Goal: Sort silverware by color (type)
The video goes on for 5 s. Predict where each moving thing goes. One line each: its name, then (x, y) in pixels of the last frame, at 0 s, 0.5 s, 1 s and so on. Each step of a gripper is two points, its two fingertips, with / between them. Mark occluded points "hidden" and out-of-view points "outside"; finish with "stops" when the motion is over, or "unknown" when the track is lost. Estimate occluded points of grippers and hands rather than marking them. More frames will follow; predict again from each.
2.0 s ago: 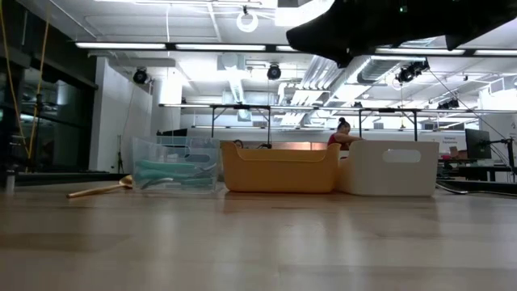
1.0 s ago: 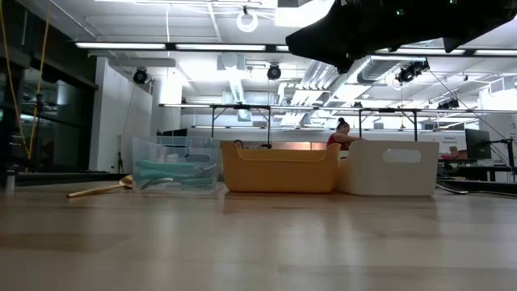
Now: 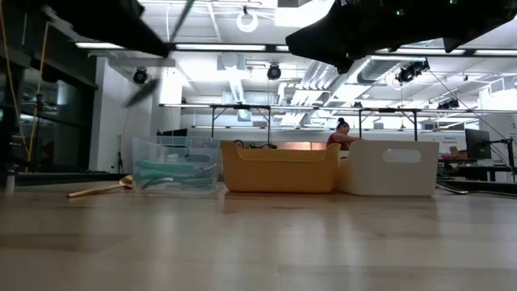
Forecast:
silver spoon: (162, 55) (203, 58) (215, 50) (251, 69) (273, 70) (280, 69) (288, 76) (305, 81) (344, 72) (349, 69) (370, 119)
robot's left gripper: (167, 52)/(167, 52) (206, 57)/(206, 57) (218, 46)/(218, 46) (254, 63)/(254, 63) (279, 66)/(279, 66) (282, 65)/(282, 65) (282, 68)/(282, 67) (264, 83)/(266, 78) (211, 50)/(211, 42) (194, 49)/(193, 39) (194, 49)/(193, 39)
robot's right gripper: (287, 42)/(288, 49) (287, 43)/(288, 49) (287, 42)/(288, 49) (278, 33)/(279, 46) (274, 36)/(274, 54) (267, 42)/(268, 53) (265, 53)/(265, 55) (286, 71)/(286, 72) (333, 59)/(333, 60) (333, 49)/(333, 49) (356, 118)/(357, 118)

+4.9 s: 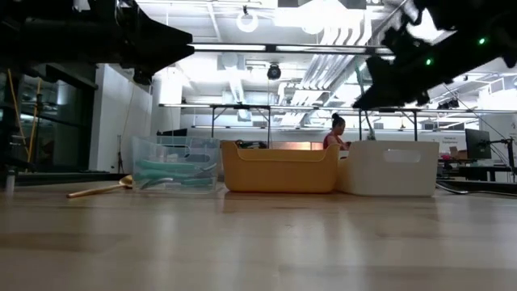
silver spoon: (366, 113) (383, 137) hidden hidden hidden hidden hidden hidden hidden hidden hidden
robot's right gripper: (353, 105)/(354, 105) (369, 137)/(370, 137) (367, 137)/(371, 138) (343, 111)/(348, 113) (303, 53)/(301, 59) stops

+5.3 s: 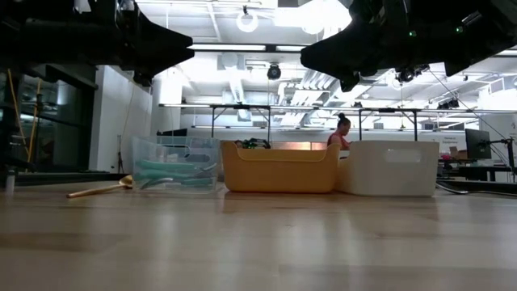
copper spoon: hidden hidden hidden hidden hidden hidden (508, 201) (428, 156) (305, 88) (241, 64) (234, 71)
robot's left gripper: (195, 52)/(193, 43) (195, 52)/(193, 43) (195, 53)/(193, 43) (194, 60)/(193, 49) (194, 60)/(193, 50) (194, 60)/(193, 50) (194, 60)/(193, 50) (194, 60)/(193, 50) (194, 59)/(193, 48) (209, 40)/(208, 28) (236, 45)/(235, 34)
robot's right gripper: (302, 54)/(300, 61) (311, 66)/(309, 75) outside outside outside outside outside (478, 170)/(479, 170) (282, 79)/(282, 79) (234, 63)/(234, 63) (230, 75)/(230, 75)

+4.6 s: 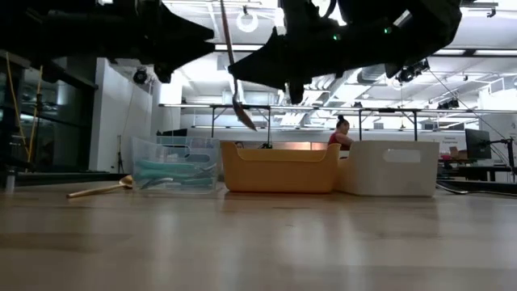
copper spoon: (234, 70) (234, 72) (228, 73) (206, 66) (185, 53) (185, 52) (185, 52) (185, 52) (185, 52) (204, 59) (228, 69)
robot's left gripper: (215, 46)/(214, 35) (239, 45)/(238, 33) (241, 41)/(241, 39) (208, 31)/(208, 30) (188, 24)/(187, 22) (188, 21)/(187, 19) (188, 21)/(187, 19) (188, 21)/(187, 19) (188, 21)/(187, 19) (188, 21)/(187, 20) (194, 41)/(194, 39)
robot's right gripper: (231, 71)/(231, 71) (230, 76)/(231, 76) (230, 74)/(231, 76) (256, 89)/(259, 92) (325, 76)/(326, 80) (335, 54)/(335, 59) stops

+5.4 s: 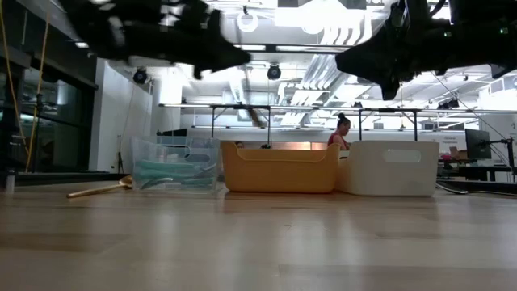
copper spoon: (246, 77) (267, 94) (287, 111) (303, 125) hidden hidden hidden hidden hidden hidden hidden
robot's left gripper: (247, 60)/(248, 59) (289, 80)/(290, 80) (302, 106)/(303, 106) (302, 107)/(305, 106) (303, 108)/(309, 105) (278, 70)/(281, 69) (215, 57)/(215, 57) (196, 49)/(196, 48) (197, 49)/(196, 49) (197, 49)/(196, 49) (194, 66)/(194, 65)

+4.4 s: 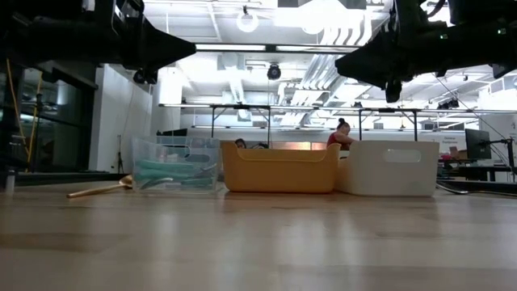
gold spoon: (107, 188) (107, 188) (107, 188) (107, 188) (107, 188) (107, 188) (95, 184) (58, 179) (77, 189) stops
robot's left gripper: (197, 49)/(196, 49) (196, 57)/(196, 56) (181, 54)/(180, 53) (132, 108)/(109, 109) (100, 179)/(75, 183) (106, 195)/(84, 197) (89, 198)/(86, 199) (75, 176)/(74, 176) (140, 92)/(139, 92) (107, 145)/(103, 145) (99, 182)/(69, 185)

